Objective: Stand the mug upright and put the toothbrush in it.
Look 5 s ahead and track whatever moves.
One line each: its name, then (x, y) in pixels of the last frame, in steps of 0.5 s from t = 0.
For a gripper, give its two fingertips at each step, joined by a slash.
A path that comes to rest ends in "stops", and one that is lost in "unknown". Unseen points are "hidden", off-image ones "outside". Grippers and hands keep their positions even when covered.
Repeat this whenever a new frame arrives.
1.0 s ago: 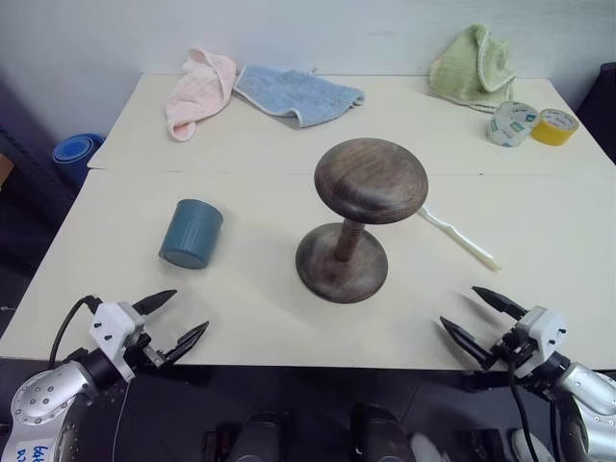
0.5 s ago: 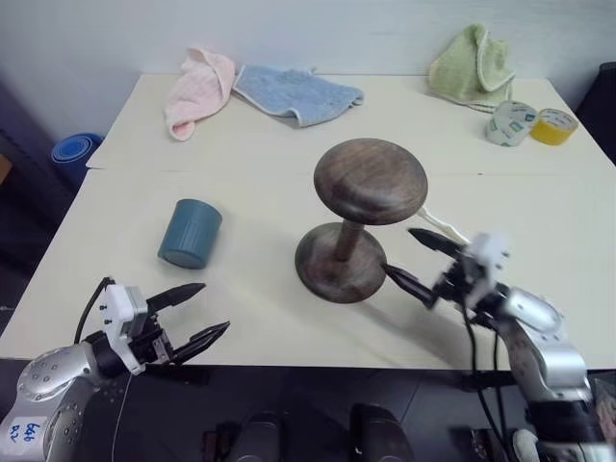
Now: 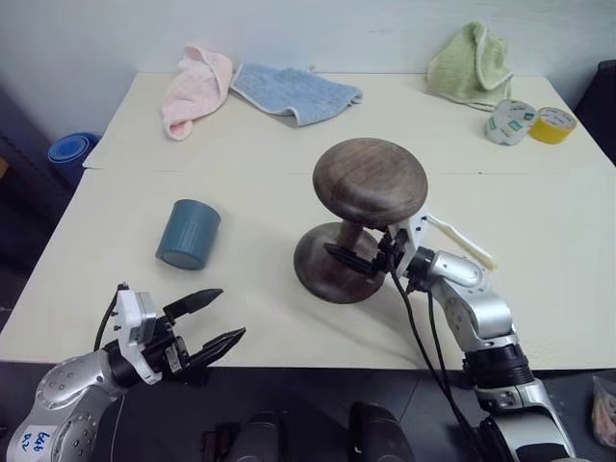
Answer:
dark wooden hat stand: (356, 220) (380, 201) (521, 141) (575, 183) (577, 187) (582, 193) (600, 209) stops
blue mug with yellow interior: (190, 234) (190, 234) (185, 235) (178, 236) (178, 236) (182, 234) (199, 228) (204, 229) (218, 227) (313, 191) (367, 254)
white and pale yellow toothbrush: (456, 236) (456, 236) (452, 232) (446, 227) (446, 227) (452, 231) (463, 237) stops
left gripper: (223, 291)/(246, 328) (223, 284)/(245, 322) (235, 271)/(257, 309) (228, 267)/(251, 304) (201, 269)/(227, 302) (143, 279)/(176, 299) (124, 255)/(154, 257) (188, 231)/(186, 241) (211, 222)/(208, 237) (295, 166)/(294, 183) (350, 218)/(354, 225)
right gripper: (323, 244)/(348, 211) (337, 200)/(352, 185) (478, 135)/(495, 122) (530, 193)/(553, 182) (499, 255)/(530, 232) (446, 292)/(477, 253) (407, 298)/(432, 253) (407, 289)/(434, 245) (409, 294)/(437, 251) (441, 296)/(475, 257) (452, 300)/(491, 261)

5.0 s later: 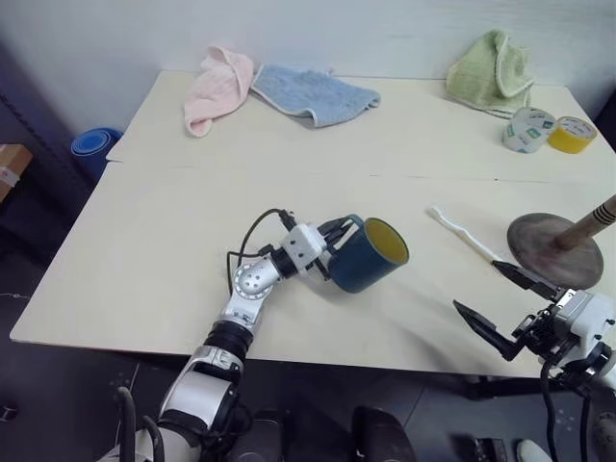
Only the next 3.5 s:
dark wooden hat stand: (600, 209) (597, 207) (594, 206) (577, 196) (589, 202) (592, 204) (595, 205) (589, 202)
blue mug with yellow interior: (367, 254) (356, 264) (346, 274) (332, 277) (338, 278) stops
white and pale yellow toothbrush: (466, 239) (463, 238) (460, 238) (447, 233) (454, 235) (413, 217) (361, 194) (346, 193)
left gripper: (350, 218)/(354, 225) (299, 234)/(311, 256) (247, 250)/(268, 287) (223, 269)/(237, 317) (237, 277)/(252, 322) (242, 278)/(257, 324) (244, 276)/(259, 319) (244, 269)/(261, 314)
right gripper: (452, 300)/(491, 261) (461, 293)/(500, 255) (469, 286)/(508, 248) (478, 271)/(515, 237) (436, 244)/(460, 219) (404, 230)/(418, 216) (355, 221)/(365, 209) (339, 220)/(346, 210)

